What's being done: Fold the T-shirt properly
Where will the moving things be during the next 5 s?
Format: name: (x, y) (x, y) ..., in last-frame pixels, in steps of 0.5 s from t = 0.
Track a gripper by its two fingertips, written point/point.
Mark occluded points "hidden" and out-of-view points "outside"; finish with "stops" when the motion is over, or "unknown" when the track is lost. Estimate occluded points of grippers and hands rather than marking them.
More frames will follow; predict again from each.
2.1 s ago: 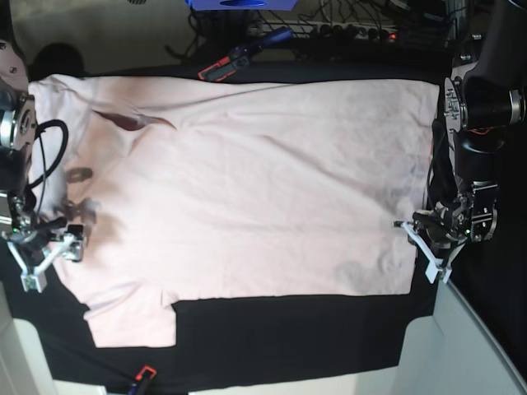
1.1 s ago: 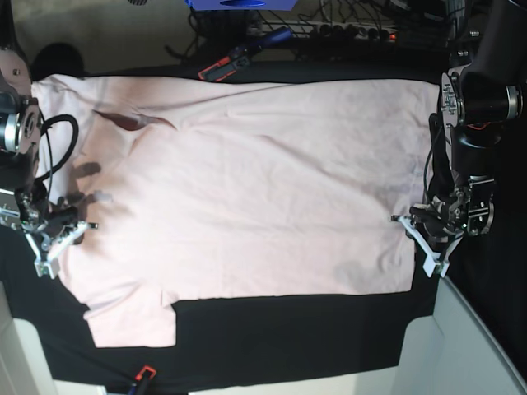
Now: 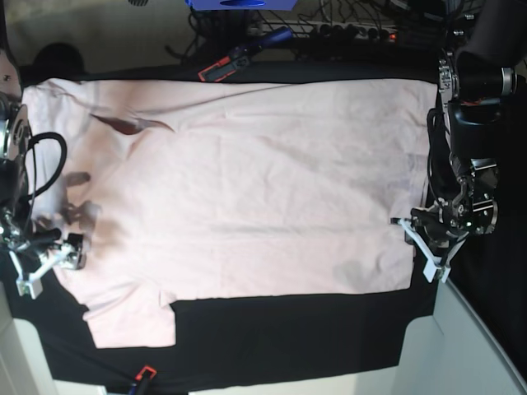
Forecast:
pale pink T-shirt: (226, 197) (227, 197) (229, 196) (229, 196) (230, 195) (229, 193) (228, 191) (228, 190) (228, 189) (229, 189) (232, 187)
robot's left gripper: (407, 230)/(406, 230) (411, 228)/(410, 228) (415, 224)/(414, 224) (419, 224)/(418, 224) (417, 224)/(416, 223) (415, 227)/(414, 227) (416, 222)/(415, 221) (414, 213)/(413, 212) (415, 212)/(414, 212) (420, 214)/(419, 213) (432, 215)/(431, 214)
robot's right gripper: (82, 263)/(50, 256) (114, 242)/(83, 239) (100, 241)/(68, 234) (87, 232)/(81, 231) (83, 233)/(82, 233) (71, 233)/(71, 233) (66, 238)/(65, 238) (46, 221)/(45, 221) (71, 252)/(39, 247) (98, 246)/(70, 233) (82, 232)/(82, 232)

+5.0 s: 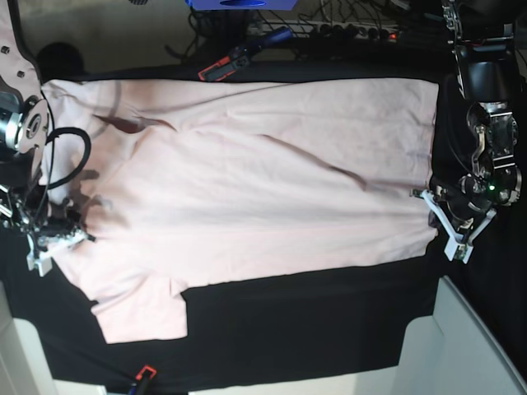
pale pink T-shirt: (232, 187) (232, 187) (232, 187) (232, 186) (229, 183) (227, 180) (226, 173) (226, 169) stops
robot's left gripper: (432, 215)/(431, 214) (431, 214)/(430, 214) (432, 215)/(430, 215) (431, 215)/(430, 215) (432, 213)/(431, 213) (431, 217)/(430, 216) (435, 186)/(433, 185) (439, 171)/(437, 171) (479, 211)/(451, 202) (458, 216)/(430, 208) (462, 215)/(434, 207)
robot's right gripper: (82, 233)/(82, 232) (86, 246)/(60, 235) (99, 241)/(71, 232) (81, 235)/(77, 234) (71, 239)/(70, 238) (56, 236)/(54, 235) (54, 218)/(52, 217) (60, 199)/(59, 198) (51, 237)/(18, 228) (98, 264)/(65, 263) (123, 257)/(91, 254)

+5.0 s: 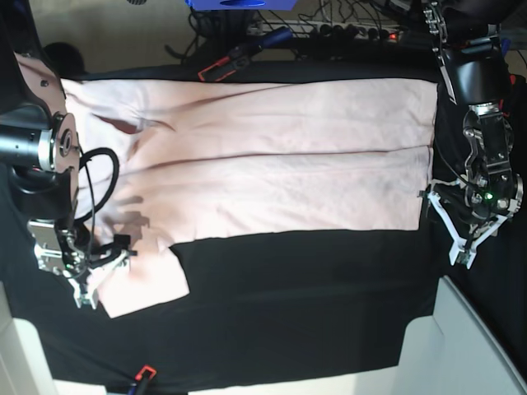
pale pink T-shirt: (226, 169) (226, 169) (225, 169) (223, 169) (224, 167) (227, 157) (230, 148) stops
robot's left gripper: (462, 215)/(434, 207) (460, 214)/(433, 206) (460, 214)/(433, 206) (460, 214)/(433, 206) (460, 214)/(432, 206) (456, 215)/(428, 207) (455, 214)/(427, 206) (448, 209)/(420, 201) (424, 221)/(395, 216) (413, 232)/(378, 231) (392, 222)/(360, 225)
robot's right gripper: (123, 257)/(91, 254) (129, 266)/(96, 263) (137, 254)/(113, 251) (114, 259)/(113, 259) (87, 246)/(86, 246) (76, 194)/(75, 194) (79, 152)/(79, 152) (74, 135)/(73, 135) (86, 128)/(69, 122) (55, 147)/(37, 140) (55, 149)/(37, 142)

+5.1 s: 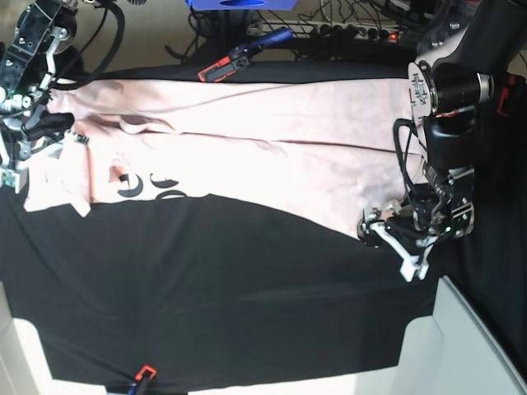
pale pink T-shirt: (227, 147) (227, 147) (227, 145) (227, 142) (226, 139) stops
robot's left gripper: (389, 223)/(356, 223) (368, 220)/(363, 220) (397, 211)/(395, 211) (412, 186)/(410, 186) (430, 142)/(428, 141) (425, 120)/(423, 119) (426, 115)/(421, 112) (439, 146)/(417, 137) (432, 148)/(410, 139) (468, 153)/(468, 153) (493, 136)/(493, 136)
robot's right gripper: (55, 149)/(37, 142) (55, 149)/(37, 142) (56, 155)/(38, 148) (57, 154)/(38, 147) (58, 153)/(40, 147) (58, 154)/(40, 147) (57, 158)/(39, 151) (57, 158)/(39, 151) (59, 158)/(41, 152) (100, 213)/(81, 210) (110, 191)/(92, 186)

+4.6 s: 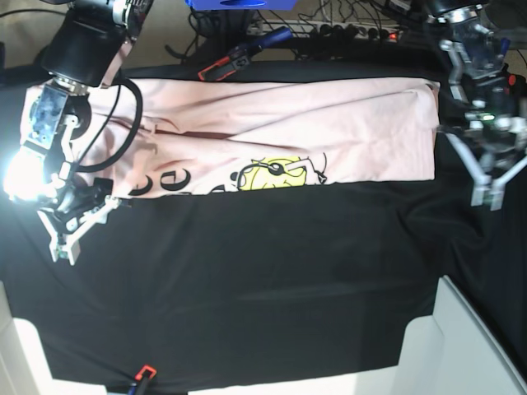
robot's left gripper: (490, 145)/(490, 145) (492, 136)/(492, 136) (491, 135)/(491, 135) (491, 135)/(491, 135) (491, 136)/(491, 136) (487, 136)/(487, 136) (486, 136)/(486, 136) (486, 136)/(486, 136) (486, 136)/(486, 136) (462, 146)/(462, 146) (462, 145)/(461, 145)
robot's right gripper: (106, 206)/(87, 203) (111, 189)/(94, 184) (98, 193)/(79, 190) (95, 182)/(89, 181) (84, 181)/(82, 181) (75, 155)/(73, 154) (44, 144)/(42, 144) (36, 142)/(34, 141) (12, 156)/outside (76, 154)/(68, 154) (104, 113)/(104, 113)

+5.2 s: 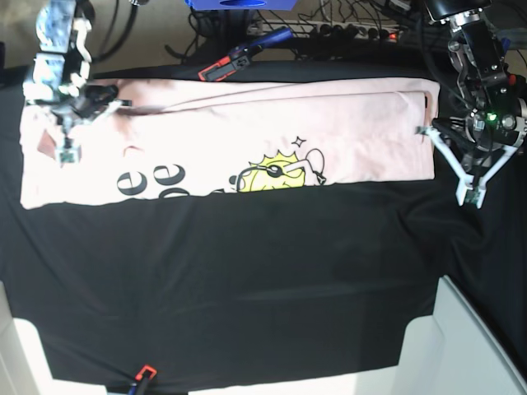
robot's left gripper: (449, 148)/(448, 148) (472, 132)/(471, 132) (461, 146)/(461, 146) (461, 146)/(444, 150) (452, 111)/(429, 116) (465, 121)/(441, 124) (448, 125)/(424, 130) (425, 133)/(400, 136) (416, 124)/(398, 126) (406, 121)/(404, 122) (409, 131)/(406, 130)
robot's right gripper: (87, 119)/(87, 119) (76, 129)/(75, 129) (91, 142)/(90, 142) (84, 133)/(83, 133) (85, 133)/(84, 133) (87, 128)/(87, 128) (87, 128)/(87, 128) (88, 128)/(87, 128) (87, 128)/(87, 128) (90, 121)/(90, 121) (92, 116)/(92, 116)

